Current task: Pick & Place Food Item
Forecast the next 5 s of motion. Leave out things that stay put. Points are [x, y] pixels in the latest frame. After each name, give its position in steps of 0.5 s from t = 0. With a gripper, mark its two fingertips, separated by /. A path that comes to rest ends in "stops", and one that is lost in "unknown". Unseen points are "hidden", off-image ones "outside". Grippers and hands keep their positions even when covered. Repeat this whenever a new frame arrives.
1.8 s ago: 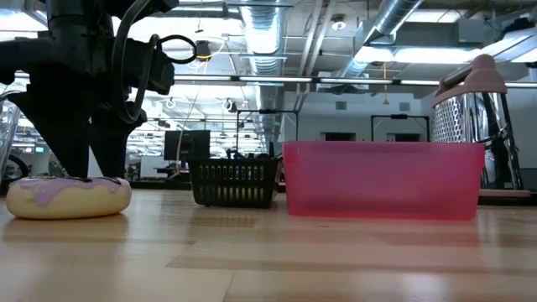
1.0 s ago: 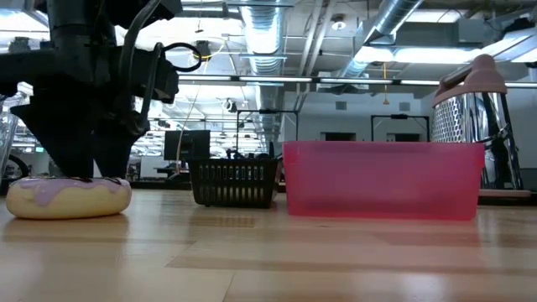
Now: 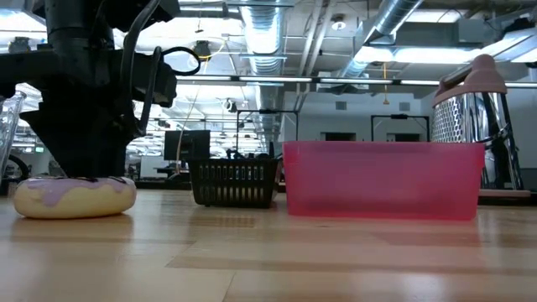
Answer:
purple frosted donut: [75, 198] [89, 195] [98, 194] [97, 195] [93, 198] [102, 197] [131, 171] [177, 156] [222, 140] [238, 156] [239, 164]
robot's left gripper: [109, 196]/[92, 196] [132, 182]/[120, 178] [128, 182]/[110, 178] [121, 190]/[102, 189] [118, 192]/[105, 191] [123, 190]/[115, 188] [142, 178]/[137, 173] [205, 107]/[207, 98] [226, 126]/[229, 121] [236, 156]/[239, 153] [233, 163]/[235, 162]

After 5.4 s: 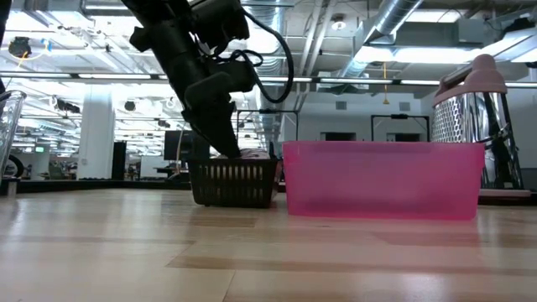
robot's left gripper: [236, 161]/[238, 161] [239, 159]/[241, 158] [239, 159]/[242, 156] [235, 156]/[238, 153] [231, 152]/[234, 149] [232, 153]/[237, 149] [230, 152]/[235, 146] [227, 140]/[233, 130] [230, 109]/[236, 96] [224, 112]/[236, 103] [213, 148]/[222, 143]

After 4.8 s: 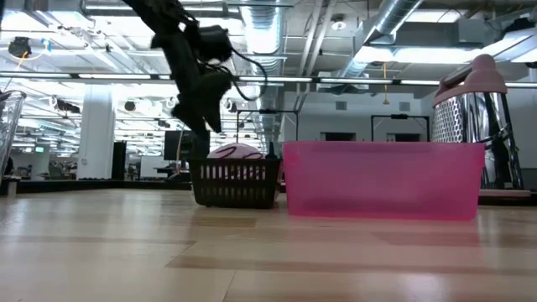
robot's left gripper: [207, 138]/[219, 130] [214, 163]/[221, 163] [208, 168]/[220, 166] [214, 167]/[227, 165] [215, 173]/[228, 171] [213, 178]/[226, 176] [218, 181]/[231, 179] [214, 190]/[227, 189] [218, 189]/[224, 189] [219, 168]/[225, 167] [250, 130]/[255, 123]

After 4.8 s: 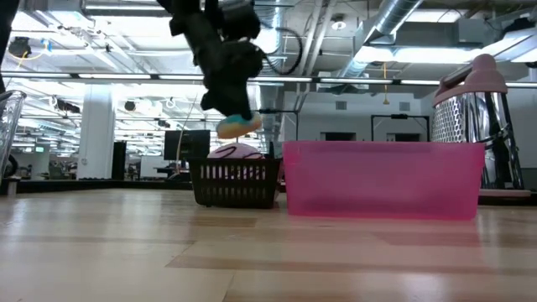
purple frosted donut: [236, 164] [236, 164] [236, 164] [236, 164] [235, 168] [224, 169] [217, 166] [210, 165] [211, 165] [220, 165] [215, 161]
blue frosted donut: [239, 126] [252, 149] [256, 149] [257, 148] [256, 167] [249, 169] [245, 160] [239, 158] [242, 159] [250, 162] [248, 161]
dark slotted basket: [235, 182] [235, 182] [235, 182] [235, 182] [234, 182] [221, 182] [211, 182] [203, 182] [203, 182] [215, 182] [217, 182]
robot's left gripper: [240, 128]/[246, 122] [253, 150]/[259, 145] [255, 152]/[262, 146] [256, 151]/[263, 145] [258, 159]/[265, 156] [249, 170]/[255, 166] [242, 159]/[249, 154] [236, 160]/[245, 152] [237, 160]/[249, 150] [249, 161]/[263, 153] [244, 160]/[257, 152]

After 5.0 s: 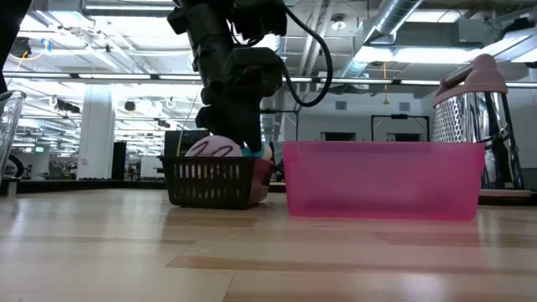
purple frosted donut: [215, 161] [215, 161] [215, 162] [217, 162] [223, 162] [228, 162] [228, 162] [222, 157] [237, 161] [243, 163] [245, 163]
blue frosted donut: [248, 161] [247, 162] [246, 162] [247, 163] [253, 163] [259, 163] [259, 163] [250, 154] [260, 161] [265, 164] [267, 164]
dark slotted basket: [217, 182] [216, 182] [215, 182] [216, 182] [222, 182] [227, 182] [227, 182] [225, 175] [232, 180] [236, 182] [238, 182]
robot's left gripper: [244, 160]/[257, 152] [233, 159]/[245, 152] [219, 145]/[229, 140] [179, 139]/[190, 139] [171, 166]/[183, 165] [187, 164]/[201, 161] [187, 164]/[201, 158] [175, 166]/[188, 162] [175, 172]/[188, 168] [185, 171]/[200, 166] [178, 131]/[188, 122]

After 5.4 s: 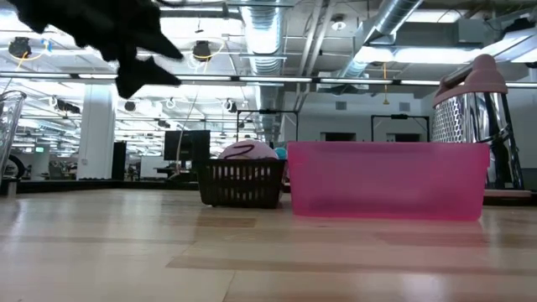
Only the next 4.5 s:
purple frosted donut: [248, 163] [248, 163] [248, 163] [248, 163] [231, 163] [215, 163] stops
blue frosted donut: [269, 164] [269, 164] [269, 164] [269, 164] [258, 164] [246, 164] stops
dark slotted basket: [240, 182] [240, 182] [240, 182] [240, 182] [227, 182] [215, 182] stops
pink plastic bin: [388, 180] [388, 180] [388, 180] [388, 180] [373, 180] [358, 180] stops
robot's left gripper: [184, 84]/[186, 62] outside outside outside outside [160, 5]/outside [145, 68]/[133, 48] [148, 89]/[138, 72] [147, 72]/[134, 52] [145, 90]/[133, 71]
robot's right gripper: outside [530, 33]/outside [484, 158]/[491, 159] [420, 169]/[420, 169] [404, 179]/[404, 179] [432, 102]/[435, 104] [433, 96]/[437, 99] [430, 94]/[434, 99] [425, 84]/[427, 89] [397, 54]/[398, 59]

